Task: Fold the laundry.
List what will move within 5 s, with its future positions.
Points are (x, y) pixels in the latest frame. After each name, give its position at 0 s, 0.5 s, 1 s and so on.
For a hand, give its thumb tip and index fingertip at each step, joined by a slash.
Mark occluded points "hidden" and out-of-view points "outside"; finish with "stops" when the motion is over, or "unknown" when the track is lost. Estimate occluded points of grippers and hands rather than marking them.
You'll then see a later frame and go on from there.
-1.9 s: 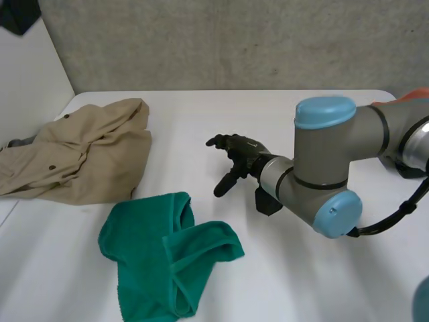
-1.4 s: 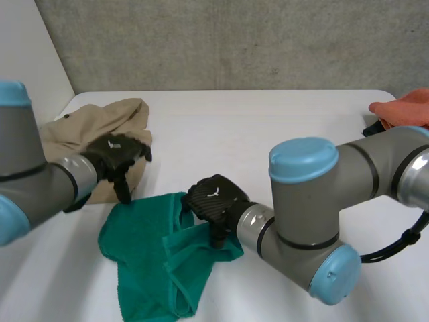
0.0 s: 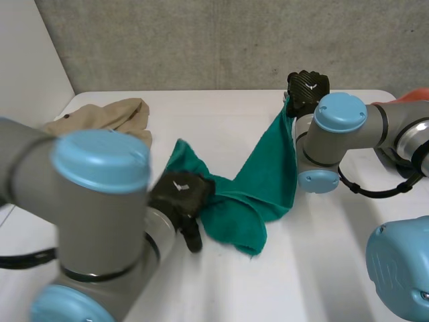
green towel: (238, 192) (235, 176) (241, 170) (250, 168) (253, 163) (242, 138) (154, 41) (190, 102) (232, 166) (232, 163) (236, 161)
left robot hand: (196, 250)/(212, 191) (166, 189)/(189, 139) (180, 209)/(197, 178) (177, 190)/(191, 149) (201, 205)/(213, 170) (212, 211)/(222, 188) outside (178, 193)/(189, 163) (145, 201)/(159, 169) (130, 200)/(144, 172) (140, 189)/(152, 169)
right robot hand: (291, 115)/(288, 98) (287, 72)/(276, 48) (297, 39)/(287, 13) (307, 34)/(300, 10) (312, 19)/(303, 3) (326, 2)/(318, 0) outside (334, 142)/(328, 124) (343, 137)/(337, 120) (351, 135)/(345, 118) (354, 137)/(348, 120)

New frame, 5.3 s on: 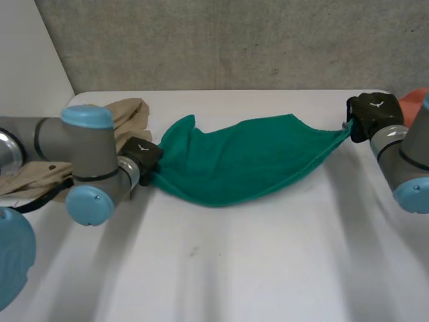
green towel: (239, 160) (251, 119) (240, 47) (231, 139) (223, 146) (224, 147) (225, 149) (227, 161) (229, 175) (230, 181) (230, 181)
left robot hand: (146, 182)/(158, 168) (66, 89)/(82, 66) outside (119, 161)/(132, 142) (107, 172)/(119, 150) (102, 176)/(114, 155) (97, 180)/(110, 160) (106, 171)/(120, 151) (119, 158)/(133, 139) (124, 151)/(138, 132) (122, 147)/(137, 129)
right robot hand: (356, 138)/(349, 121) (428, 51)/(428, 31) outside (361, 133)/(357, 117) (362, 144)/(357, 127) (364, 152)/(358, 134) (366, 159)/(358, 141) (365, 161)/(358, 141) (365, 162)/(358, 138) (353, 158)/(345, 132) (337, 154)/(327, 129)

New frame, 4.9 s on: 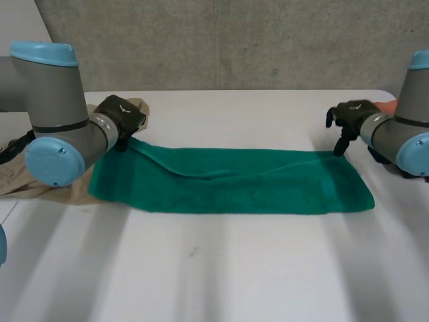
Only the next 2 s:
left robot hand: (122, 149)/(137, 130) (123, 140)/(137, 123) (128, 140)/(142, 119) (133, 143)/(148, 116) (139, 146)/(154, 113)
right robot hand: (338, 153)/(328, 125) (332, 158)/(323, 144) (330, 157)/(323, 139) (329, 153)/(323, 128) (328, 150)/(324, 117)

